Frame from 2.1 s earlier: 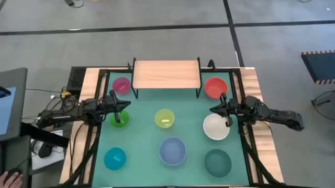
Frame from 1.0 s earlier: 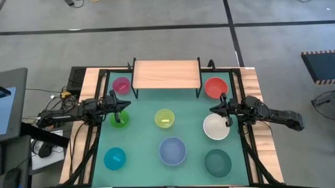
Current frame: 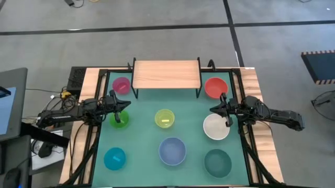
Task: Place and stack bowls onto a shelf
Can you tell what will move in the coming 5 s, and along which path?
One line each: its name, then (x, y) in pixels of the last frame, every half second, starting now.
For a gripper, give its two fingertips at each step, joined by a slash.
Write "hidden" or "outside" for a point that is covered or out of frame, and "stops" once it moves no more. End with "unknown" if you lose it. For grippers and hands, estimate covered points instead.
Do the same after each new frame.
red bowl: (216, 88) (216, 88) (216, 88) (216, 88) (216, 88) (216, 88) (216, 88) (216, 88) (216, 87) (215, 86) (208, 73)
robot's left gripper: (131, 103)/(131, 103) (131, 103)/(131, 103) (131, 103)/(131, 103) (131, 103)/(131, 103) (130, 100)/(130, 100) (131, 101)/(131, 101) (129, 96)/(129, 97) stops
robot's right gripper: (210, 111)/(210, 110) (210, 111)/(210, 110) (210, 110)/(210, 108) (221, 85)/(221, 84) (212, 73)/(213, 73) (210, 70)/(210, 71) (211, 74)/(215, 76) (228, 82)/(233, 85) (224, 90)/(229, 91) (223, 91)/(223, 91) (224, 70)/(224, 70)

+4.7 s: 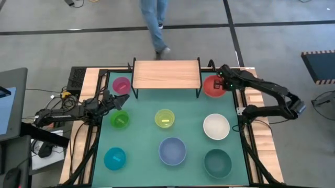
red bowl: (215, 86) (204, 64) (193, 64) (188, 69) stops
white bowl: (216, 127) (216, 127) (216, 127) (216, 127) (216, 127) (216, 127) (214, 126) (210, 123) (206, 120) (190, 107) (183, 104)
robot's left gripper: (128, 95)/(129, 95) (128, 95)/(129, 95) (129, 95)/(130, 96) (128, 95)/(129, 96) (126, 91)/(127, 93) (137, 85)/(138, 87) (156, 91)/(158, 95) (169, 97)/(171, 102) (173, 101)/(175, 105) (175, 94)/(178, 101) (173, 94)/(175, 97)
robot's right gripper: (224, 87)/(225, 87) (218, 58)/(219, 58) (197, 65)/(197, 65) (196, 66)/(199, 65) (206, 67)/(213, 65) (210, 103)/(217, 99) (214, 116)/(220, 112) (216, 116)/(220, 113) (214, 113)/(214, 113) (198, 99)/(198, 98) (190, 93)/(191, 93)

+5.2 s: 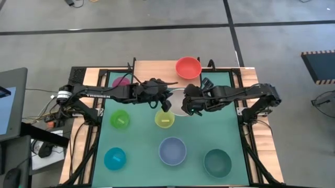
white bowl: (181, 102) (179, 99) (182, 96) (188, 75) (191, 60) (187, 68) stops
robot's left gripper: (173, 94)/(173, 94) (173, 86)/(173, 86) (174, 83)/(174, 84) (163, 72)/(168, 79) (154, 77)/(160, 83) (149, 81)/(154, 86) (146, 80)/(151, 86) (141, 83)/(146, 90) (148, 103)/(150, 110) (154, 110)/(156, 116) (172, 126)/(174, 133)
robot's right gripper: (188, 93)/(189, 92) (185, 90)/(190, 84) (190, 85)/(190, 84) (196, 61)/(197, 61) (198, 57)/(199, 57) (193, 62)/(196, 61) (196, 61)/(201, 58) (193, 70)/(198, 67) (202, 103)/(207, 99) (215, 143)/(218, 138) (225, 155)/(227, 149)

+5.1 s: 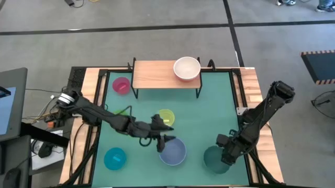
dark green bowl: (217, 160) (219, 160) (215, 155) (202, 143) (197, 134) (194, 127) (192, 114) (188, 84) (185, 61) (185, 65) (187, 67)
robot's left gripper: (175, 130)/(176, 137) (184, 133)/(186, 141) (184, 132)/(187, 139) (188, 125)/(191, 132) (185, 117)/(187, 122) (184, 114)/(184, 114) (185, 112)/(185, 112) (188, 84)/(188, 85) (175, 50)/(175, 50) (176, 53)/(177, 54) (172, 55)/(176, 59)
robot's right gripper: (225, 154)/(226, 149) (223, 153)/(225, 149) (220, 147)/(220, 147) (209, 130)/(209, 129) (201, 120)/(201, 119) (200, 116)/(200, 115) (200, 113)/(201, 111) (206, 86)/(211, 81) (213, 72)/(220, 68) (210, 72)/(216, 69) (206, 71)/(212, 68)

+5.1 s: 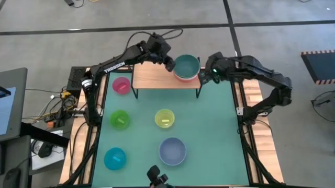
lavender blue bowl: (172, 151) (172, 151) (172, 151) (172, 151) (172, 151) (172, 151) (171, 150) (164, 145) (157, 136) (161, 121) (164, 111)
robot's left gripper: (170, 58)/(174, 62) (169, 53)/(172, 56) (156, 57)/(159, 60) (152, 92)/(156, 95) (152, 124)/(155, 127) (145, 122)/(149, 125) (144, 115)/(147, 119) (143, 118)/(147, 121) (143, 118)/(146, 122) (149, 108)/(151, 112) (149, 95)/(150, 96)
robot's right gripper: (205, 70)/(212, 67) (196, 68)/(202, 65) (195, 68)/(201, 65) (176, 82)/(178, 77) (166, 121)/(167, 115) (172, 130)/(175, 125) (175, 143)/(177, 138) (167, 137)/(168, 136) (158, 121)/(158, 121) (164, 106)/(164, 106) (170, 97)/(171, 96)

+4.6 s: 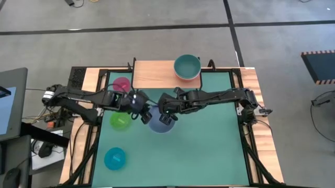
lavender blue bowl: (161, 119) (164, 109) (164, 111) (168, 95) (174, 84) (181, 75) (187, 66) stops
robot's left gripper: (150, 107)/(152, 109) (149, 91)/(150, 93) (156, 96)/(158, 102) (160, 91)/(160, 91) (174, 58)/(174, 58) (183, 54)/(183, 54) (177, 54)/(180, 57) (157, 56)/(163, 61) (141, 85)/(145, 88) (142, 105)/(146, 108) (144, 107)/(148, 111)
robot's right gripper: (164, 104)/(165, 104) (170, 97)/(170, 96) (169, 99)/(169, 98) (171, 94)/(172, 92) (197, 73)/(201, 70) (199, 77)/(204, 73) (199, 76)/(203, 73) (188, 94)/(192, 90) (174, 111)/(177, 109) (173, 120)/(176, 118) (169, 117)/(169, 117)

